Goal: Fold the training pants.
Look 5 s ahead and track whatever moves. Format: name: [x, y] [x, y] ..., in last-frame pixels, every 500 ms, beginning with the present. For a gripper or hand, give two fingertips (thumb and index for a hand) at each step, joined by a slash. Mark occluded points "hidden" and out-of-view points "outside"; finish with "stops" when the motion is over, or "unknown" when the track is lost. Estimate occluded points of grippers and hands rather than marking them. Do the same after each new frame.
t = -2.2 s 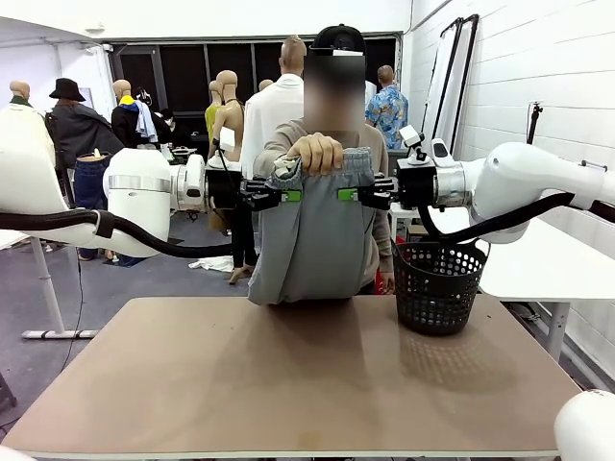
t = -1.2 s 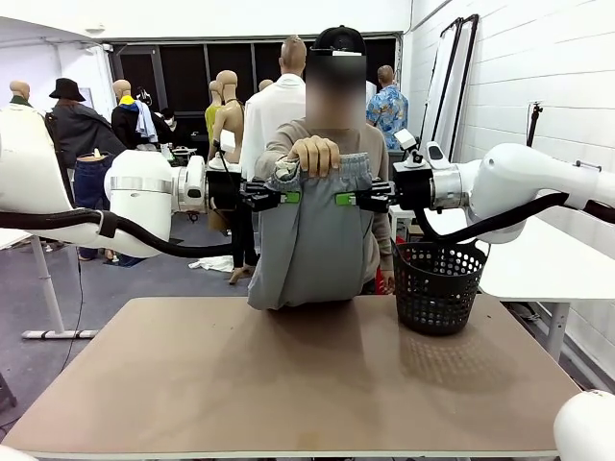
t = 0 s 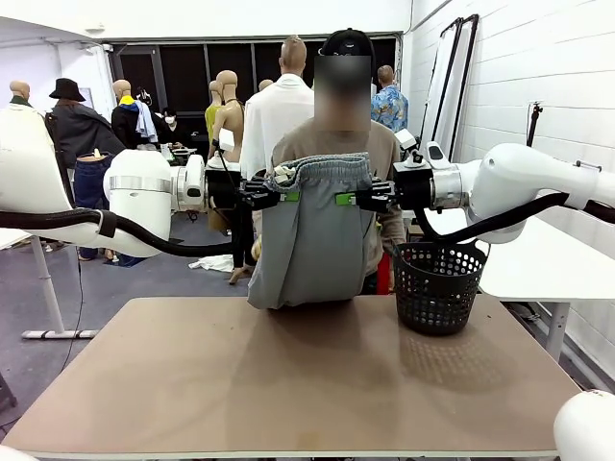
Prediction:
hand on the right: [389, 257]/[394, 269] outside outside outside outside outside outside outside outside [367, 228]/[368, 240] [364, 236]/[365, 247]

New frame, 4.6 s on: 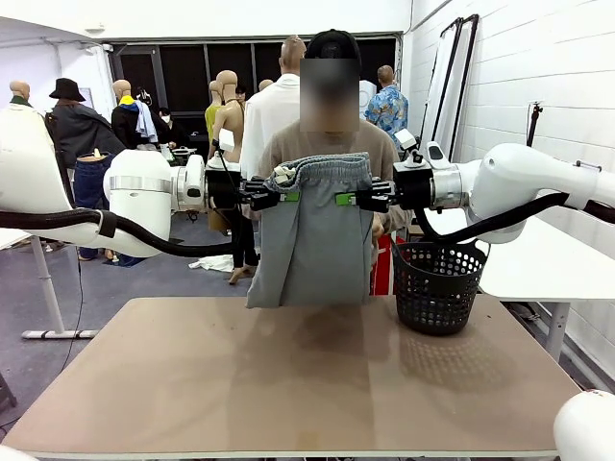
gray training pants: [313, 233] [314, 232] [315, 235] [315, 240] [316, 242] [315, 247] stops
hand on the right: [367, 223]/[368, 235] [363, 239]/[365, 251] [364, 242]/[366, 255] [366, 242]/[369, 256] [367, 243]/[370, 258] [366, 245]/[368, 261] [365, 244]/[368, 260] [365, 243]/[367, 257] [364, 241]/[367, 255] [363, 233]/[366, 247] [361, 174]/[362, 183]

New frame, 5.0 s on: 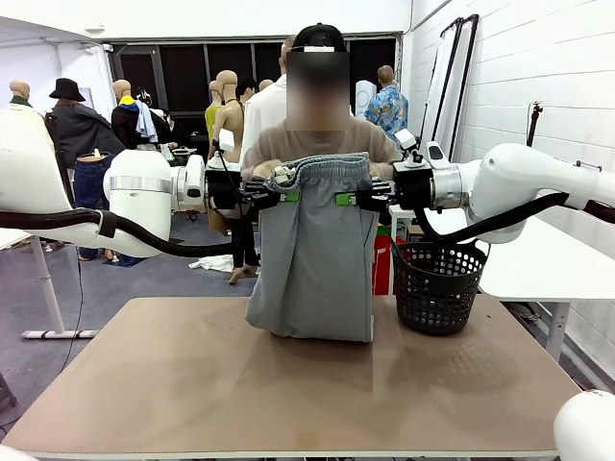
gray training pants: [314, 249] [313, 255] [312, 258] stops
hand on the left: [282, 175]/[280, 184] [275, 154]/[280, 162] [291, 157]/[298, 154] [300, 160]/[307, 161] [309, 164]/[316, 169] [318, 168]/[325, 177] [318, 167]/[325, 177] [320, 167]/[327, 175] [325, 167]/[337, 175] stops
hand on the right: [361, 174]/[362, 183] [350, 152]/[344, 157] [348, 158]/[341, 157] outside outside outside [391, 244]/[402, 250] [381, 270]/[386, 277] [378, 279]/[384, 285] stops
robot's left gripper: [301, 193]/[300, 192] [301, 193]/[300, 192] [301, 193]/[300, 192] [301, 193]/[300, 192] [301, 193]/[300, 192] [301, 193]/[300, 192] [301, 193]/[300, 192] [301, 193]/[300, 192] [300, 194]/[300, 192] [296, 198]/[293, 188] [284, 202]/[279, 187]
robot's right gripper: [338, 199]/[338, 201] [338, 199]/[338, 201] [338, 199]/[338, 201] [338, 199]/[338, 201] [338, 199]/[338, 201] [338, 199]/[338, 201] [338, 199]/[338, 201] [338, 199]/[338, 201] [338, 199]/[338, 202] [341, 197]/[342, 205] [356, 192]/[358, 206]

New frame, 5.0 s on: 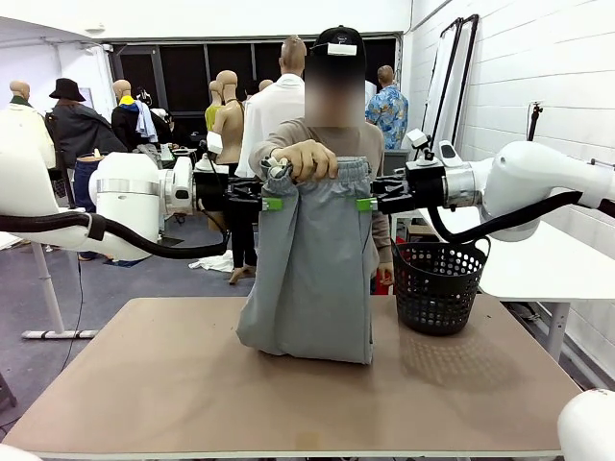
hand on the left: [324, 169]/[333, 178] [325, 170]/[335, 178] [325, 170]/[335, 178] [326, 171]/[335, 179] [326, 172]/[336, 182] [327, 174]/[337, 184] stops
robot's left gripper: [284, 202]/[279, 187] [268, 206]/[262, 191] [259, 208]/[253, 193] [256, 203]/[251, 189] [258, 203]/[253, 189] [268, 201]/[263, 187] [278, 199]/[274, 185] [287, 207]/[285, 193] [294, 204]/[294, 191] [301, 203]/[301, 190] [303, 205]/[303, 192]
robot's right gripper: [356, 192]/[358, 206] [373, 199]/[374, 213] [378, 199]/[378, 213] [378, 194]/[377, 206] [370, 194]/[369, 205] [367, 197]/[367, 207] [364, 199]/[364, 208] [358, 200]/[358, 210] [349, 203]/[352, 211] [346, 204]/[349, 212] [339, 200]/[341, 207]

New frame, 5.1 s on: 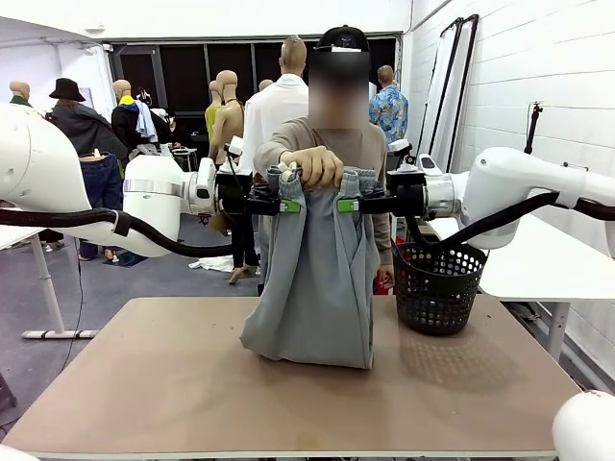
hand on the left: [328, 178]/[337, 187] [327, 176]/[337, 182] [329, 171]/[341, 175] [332, 167]/[344, 168] [334, 163]/[346, 159] [339, 154]/[345, 145] [343, 145]/[344, 130] outside outside outside outside
robot's left gripper: [304, 205]/[304, 192] [305, 203]/[305, 190] [308, 194]/[307, 187] [310, 189]/[309, 187] [307, 197]/[306, 196] stops

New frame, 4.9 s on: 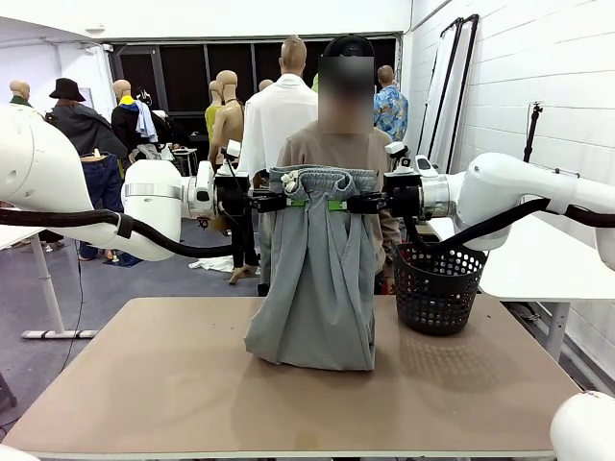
gray training pants: [316, 270] [316, 270] [316, 270] [315, 270] [307, 267] [300, 262] [298, 263] [296, 259] stops
black plastic basket: [438, 286] [438, 286] [438, 286] [437, 284] [439, 266] [465, 218] [482, 212] [492, 221] [495, 226] stops
hand on the left: outside outside [273, 284]/[270, 293] [274, 283]/[271, 292] outside [426, 193]/[436, 197] outside [467, 201]/[475, 205] [455, 217]/[460, 223] [434, 245]/[435, 254] [413, 273]/[410, 285]
hand on the right: [387, 287]/[393, 294] [395, 268]/[403, 275] [419, 246]/[431, 250] [426, 243]/[439, 245] [423, 233]/[436, 237] [434, 214]/[449, 225] [464, 196]/[489, 210] [480, 201]/[505, 214] [469, 219]/[489, 231] [441, 243]/[455, 254] [413, 267]/[422, 276]
robot's left gripper: [307, 198]/[307, 197] [307, 198]/[307, 197] [307, 198]/[307, 197] [305, 200]/[305, 199] [292, 191]/[292, 190] [284, 187]/[284, 186] [285, 188]/[285, 188] [284, 186]/[284, 186] [286, 167]/[285, 167] [286, 155]/[285, 155] [287, 185]/[287, 184]
robot's right gripper: [331, 205]/[331, 206] [331, 205]/[331, 206] [331, 205]/[331, 206] [328, 206]/[328, 208] [315, 196]/[315, 198] [304, 195]/[304, 197] [305, 195]/[305, 197] [305, 192]/[304, 193] [307, 175]/[307, 176] [305, 164]/[304, 166] [307, 193]/[307, 195]

